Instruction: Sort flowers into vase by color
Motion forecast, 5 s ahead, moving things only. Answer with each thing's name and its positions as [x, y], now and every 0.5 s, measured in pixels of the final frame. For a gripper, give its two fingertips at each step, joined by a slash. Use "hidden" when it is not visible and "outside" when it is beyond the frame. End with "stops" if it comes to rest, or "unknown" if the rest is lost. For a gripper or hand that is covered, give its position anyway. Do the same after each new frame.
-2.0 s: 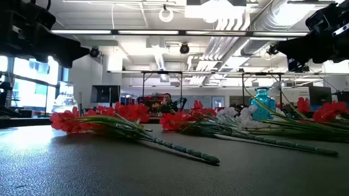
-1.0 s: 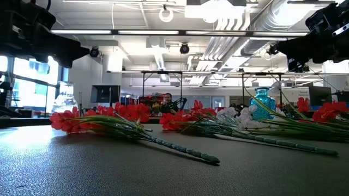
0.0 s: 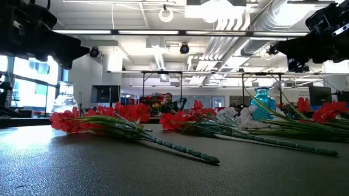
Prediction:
red flower bunch: [113, 118] [113, 118] [113, 118] [113, 118] [113, 118] [113, 118] [113, 118] [113, 118] [113, 118] [116, 118] [124, 115]
left gripper: [81, 41]/[90, 50] [88, 21]/[93, 35] [86, 6]/[92, 22] [109, 53]/[113, 45] [113, 78]/[123, 74] [109, 104]/[119, 101] [104, 115]/[114, 111] [105, 114]/[115, 111] [107, 112]/[117, 110] [104, 122]/[116, 119] [107, 124]/[113, 122]

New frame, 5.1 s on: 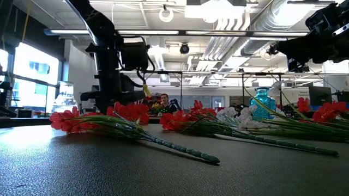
red flower bunch: [125, 114] [156, 82] [154, 33] [115, 14] [92, 28] [89, 33] [91, 33] [91, 30] [86, 24] [85, 29] [84, 45]
left gripper: [108, 124]/[112, 122] [138, 93]/[141, 91] [144, 47]/[146, 45] [109, 27]/[112, 26] [81, 44]/[85, 43] [75, 50]/[80, 50] [76, 49]/[81, 49] [76, 47]/[81, 46] [74, 44]/[79, 43] [74, 50]/[79, 48] [76, 54]/[77, 52]

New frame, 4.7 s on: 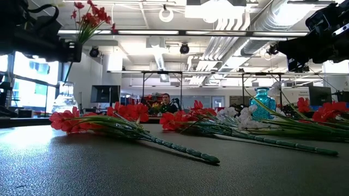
red flower bunch: [86, 34] [83, 53] [81, 64] stops
left gripper: [74, 53]/[79, 52] [78, 55]/[75, 53] [80, 56]/[73, 53] outside outside [111, 32]/[119, 22] [88, 55]/[97, 52] [63, 79]/[74, 82] [56, 83]/[72, 86] [48, 86]/[68, 90] [46, 90]/[67, 94]

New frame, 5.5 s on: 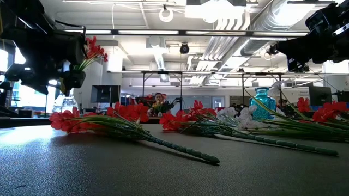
left gripper: [47, 95]/[67, 96] [52, 95]/[67, 96] [61, 93]/[70, 94] [81, 86]/[87, 85] [101, 78]/[105, 75] [115, 38]/[116, 35] [123, 16]/[123, 14] [125, 24]/[125, 21] [127, 35]/[128, 29] [126, 44]/[127, 38] [125, 47]/[127, 40]
right gripper: [276, 48]/[276, 45] [276, 48]/[276, 45] [276, 48]/[276, 45] [276, 48]/[276, 45] [276, 48]/[276, 45] [276, 48]/[276, 44] [275, 33]/[276, 30] [260, 33]/[260, 29] [239, 81]/[233, 79] [242, 114]/[231, 114] [242, 128]/[236, 126]

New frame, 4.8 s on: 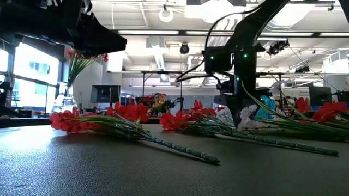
white flower bunch: [231, 118] [231, 119] [238, 88] [245, 57] [251, 26] [252, 36] [250, 41] [251, 47] [253, 55] [256, 62] [256, 63]
left gripper: [125, 47]/[127, 40] [125, 47]/[127, 40] [125, 48]/[127, 42] [125, 50]/[127, 43] [125, 51]/[127, 44] [126, 49]/[128, 42] [127, 47]/[128, 40] [127, 47]/[128, 40] [127, 47]/[128, 40] [127, 47]/[128, 40] [131, 43]/[133, 35]
right gripper: [244, 127]/[235, 126] [240, 128]/[237, 127] [246, 101]/[244, 99] [251, 74]/[251, 71] [257, 47]/[258, 43] [257, 54]/[258, 51] [255, 58]/[256, 54] [252, 56]/[254, 51] [248, 49]/[251, 44] [243, 43]/[248, 37] [231, 28]/[239, 29]

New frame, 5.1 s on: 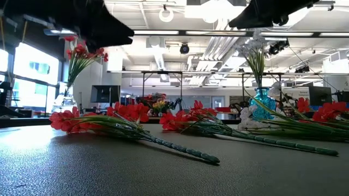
red flower bunch: [121, 127] [121, 127] [121, 127] [121, 127] [85, 127] [30, 126] [28, 123] [29, 124] [54, 124] [88, 82] [121, 12]
left gripper: [132, 42]/[134, 33] [90, 57]/[97, 47] [107, 101]/[124, 95] [137, 115]/[152, 106] [112, 126]/[123, 119] [47, 131]/[53, 127] outside [15, 147]/[21, 139] [28, 141]/[34, 137] [65, 94]/[71, 92] [115, 22]/[120, 20]
right gripper: [228, 25]/[237, 27] [222, 47]/[221, 45] [221, 60]/[220, 58] [215, 62]/[214, 60] [212, 61]/[211, 58] [221, 51]/[220, 48] [247, 38]/[245, 34] [275, 28]/[273, 23] [290, 32]/[288, 27] [280, 43]/[279, 39] [254, 51]/[252, 47]

